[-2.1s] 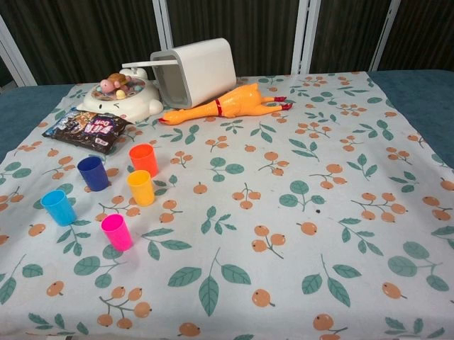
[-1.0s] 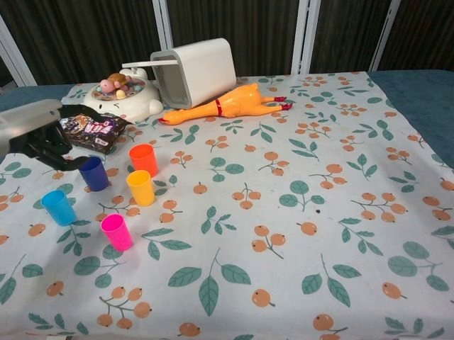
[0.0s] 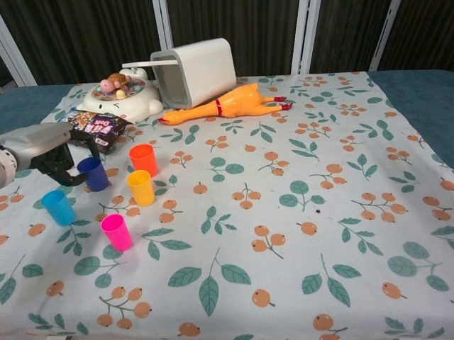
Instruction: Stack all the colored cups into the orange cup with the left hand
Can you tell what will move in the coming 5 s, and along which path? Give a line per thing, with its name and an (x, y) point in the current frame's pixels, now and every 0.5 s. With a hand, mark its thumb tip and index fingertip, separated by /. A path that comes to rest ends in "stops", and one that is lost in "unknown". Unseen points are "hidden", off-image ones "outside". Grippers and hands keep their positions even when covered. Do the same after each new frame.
dark blue cup: (93, 174) (100, 165) (131, 123) (132, 141) (143, 160) stops
yellow cup: (140, 188) (140, 188) (140, 188) (140, 188) (140, 188) (140, 188) (140, 188) (140, 188) (138, 159) (137, 139) (137, 137)
left robot hand: (89, 175)/(98, 158) (97, 165)/(106, 149) (126, 123)/(133, 106) (129, 141)/(137, 119) (139, 150)/(151, 100) (150, 188)/(170, 140) (144, 194)/(157, 168) (138, 194)/(148, 172) (136, 164)/(143, 143) (135, 144)/(140, 122) (135, 142)/(140, 121)

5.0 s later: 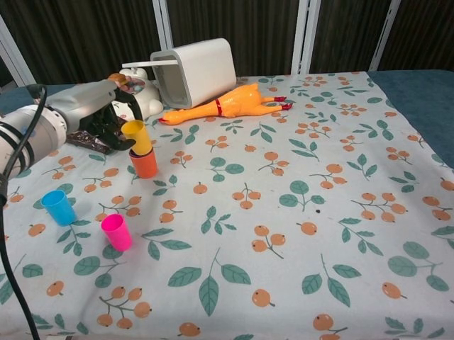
yellow cup: (137, 137) (136, 143) (143, 159) stops
light blue cup: (59, 208) (59, 208) (59, 208) (57, 211) (56, 217) (56, 218) (58, 212) (73, 173) (120, 127) (146, 129) (134, 139)
left robot hand: (135, 142)/(140, 121) (130, 148)/(137, 123) (102, 159)/(118, 104) (59, 197)/(79, 156) (53, 210)/(68, 183) (52, 213)/(56, 202) (51, 209)/(54, 200) (67, 170)/(69, 161) (115, 122)/(117, 114) (143, 124)/(144, 117) (132, 133)/(133, 127)

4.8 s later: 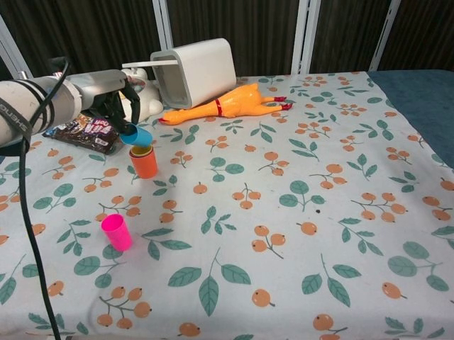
light blue cup: (135, 136) (133, 142) (131, 148) (139, 151) (143, 155) stops
pink cup: (117, 232) (117, 232) (117, 232) (117, 232) (117, 232) (117, 232) (117, 232) (117, 232) (117, 233) (116, 230) (120, 203)
left robot hand: (133, 130)/(134, 124) (131, 138)/(131, 131) (129, 142)/(131, 136) (135, 137)/(142, 127) (133, 126)/(146, 94) (88, 174)/(117, 120) (75, 226)/(109, 172) (92, 243)/(119, 204) (103, 247)/(126, 216) (111, 237)/(126, 220) (116, 210)/(129, 194)

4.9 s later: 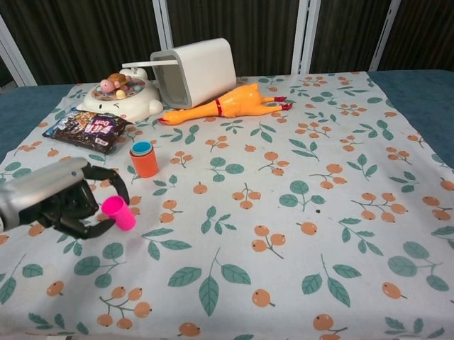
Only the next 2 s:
pink cup: (118, 213) (126, 164) (131, 129) (131, 141) (140, 154)
left robot hand: (114, 220)/(128, 204) (124, 169)/(132, 153) (131, 132)/(136, 117) (131, 145)/(136, 129) (122, 144)/(130, 105)

